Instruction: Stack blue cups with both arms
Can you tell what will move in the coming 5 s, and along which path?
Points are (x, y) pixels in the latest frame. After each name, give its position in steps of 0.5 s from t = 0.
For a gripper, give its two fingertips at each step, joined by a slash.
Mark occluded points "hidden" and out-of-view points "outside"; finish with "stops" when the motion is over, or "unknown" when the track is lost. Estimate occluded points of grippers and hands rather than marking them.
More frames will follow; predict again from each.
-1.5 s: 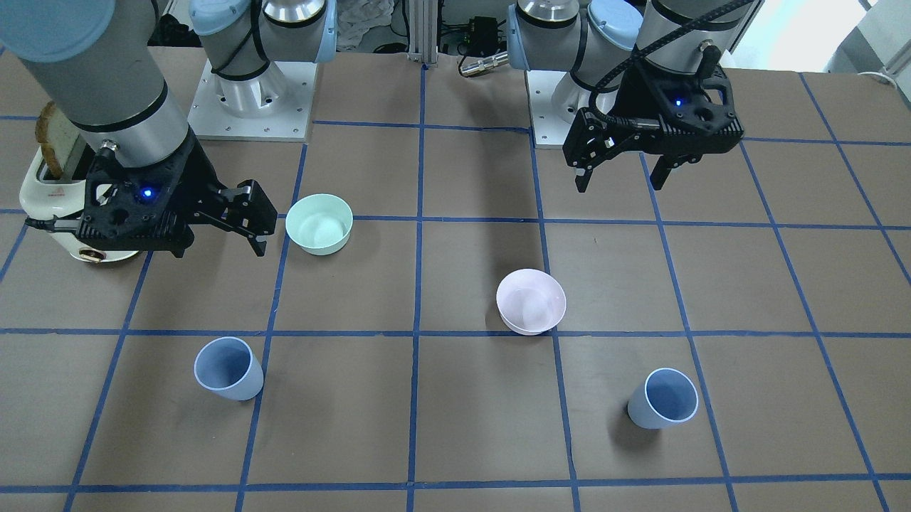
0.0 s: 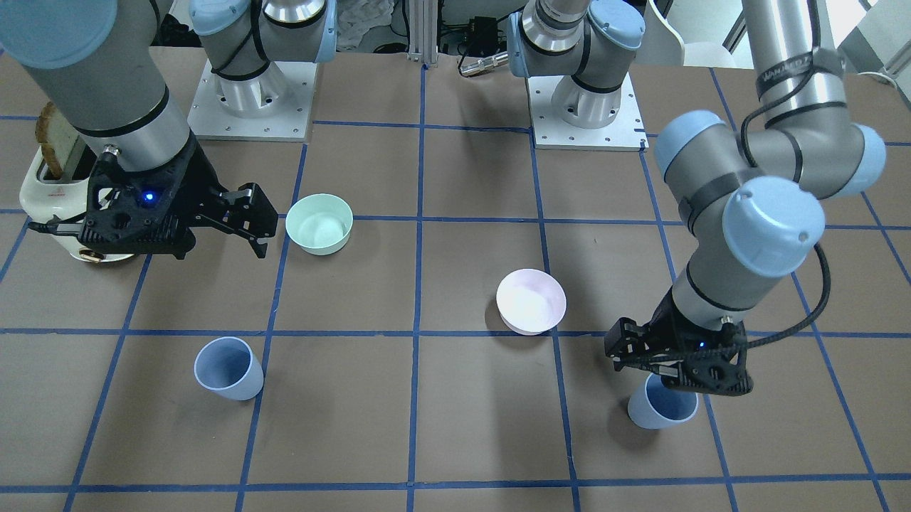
blue cup: (662, 398) (659, 399) (655, 400) (651, 401) (562, 371) (474, 341) (430, 326) (420, 321) stops
blue cup: (229, 368) (229, 368) (229, 368) (229, 368) (229, 368) (229, 368) (229, 368) (229, 368) (226, 368) (239, 358) (291, 323)
robot's left gripper: (681, 370)/(618, 364) (662, 396)/(607, 389) (640, 397)/(626, 395) (635, 395)/(632, 395) (543, 380)/(540, 380) (430, 336)/(428, 336) (406, 322)/(403, 322) (411, 322)/(385, 319) (465, 304)/(401, 298) (539, 192)/(471, 190) (601, 157)/(533, 157)
robot's right gripper: (262, 254)/(188, 255) (262, 254)/(189, 255) (260, 259)/(186, 260) (215, 312)/(143, 309) (192, 367)/(125, 367) (207, 377)/(145, 376) (219, 374)/(160, 373) (219, 372)/(166, 372) (201, 368)/(196, 368) (199, 364)/(196, 364) (243, 323)/(240, 323)

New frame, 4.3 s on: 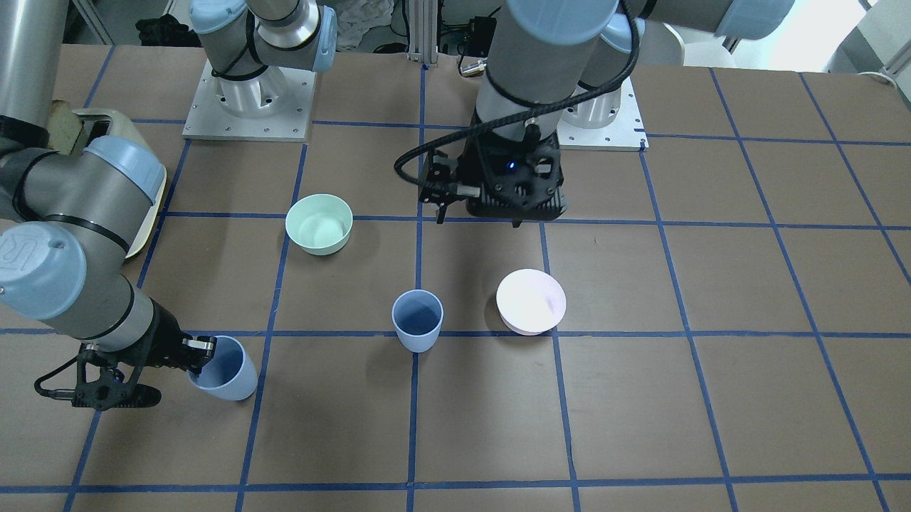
blue cup: (223, 368) (275, 334) (327, 302) (378, 291) (408, 289) (413, 296) (418, 303) stops
robot's left gripper: (513, 221)/(445, 218) (583, 157)/(516, 158) (654, 179)/(583, 177) (666, 187)/(596, 185) stops
robot's right gripper: (198, 367)/(196, 367) (220, 341)/(217, 341) (300, 293)/(297, 293) (359, 274)/(355, 273) (388, 278)/(385, 278) (393, 287)/(390, 286) (392, 291)/(389, 290) (392, 293)/(388, 292) (409, 306)/(368, 297) (353, 295)/(285, 284) (227, 222)/(149, 226)

